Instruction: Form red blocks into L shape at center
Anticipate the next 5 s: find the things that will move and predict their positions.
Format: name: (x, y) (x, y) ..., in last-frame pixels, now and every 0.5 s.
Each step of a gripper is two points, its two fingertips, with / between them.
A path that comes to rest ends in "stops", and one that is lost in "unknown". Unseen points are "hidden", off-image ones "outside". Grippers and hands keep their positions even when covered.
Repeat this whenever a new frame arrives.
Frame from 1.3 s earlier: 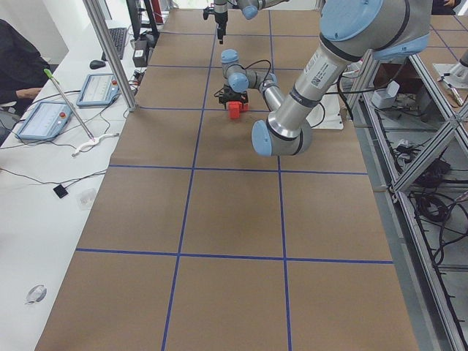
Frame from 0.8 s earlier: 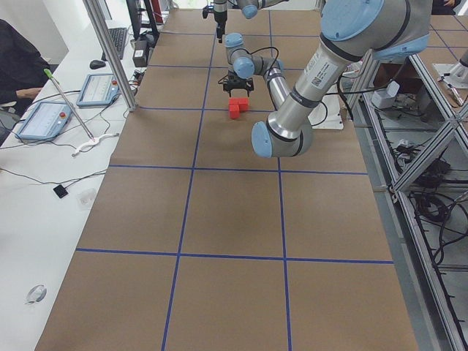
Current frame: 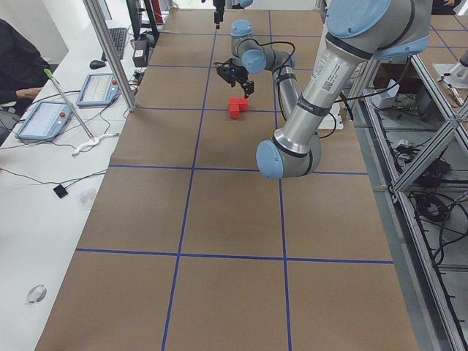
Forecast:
robot's left gripper: (245, 99)/(233, 88) (218, 117)/(215, 103) (192, 137)/(195, 121) (172, 169)/(179, 150) (169, 207)/(176, 183) (188, 241)/(194, 214) (201, 244)/(204, 217) (201, 246)/(204, 220) (205, 248)/(208, 221) stops
robot's right gripper: (219, 30)/(223, 23) (225, 17)/(228, 10) (229, 9)/(231, 3) (229, 7)/(231, 2) (230, 9)/(232, 2) (230, 10)/(232, 3) (232, 11)/(233, 5) stops

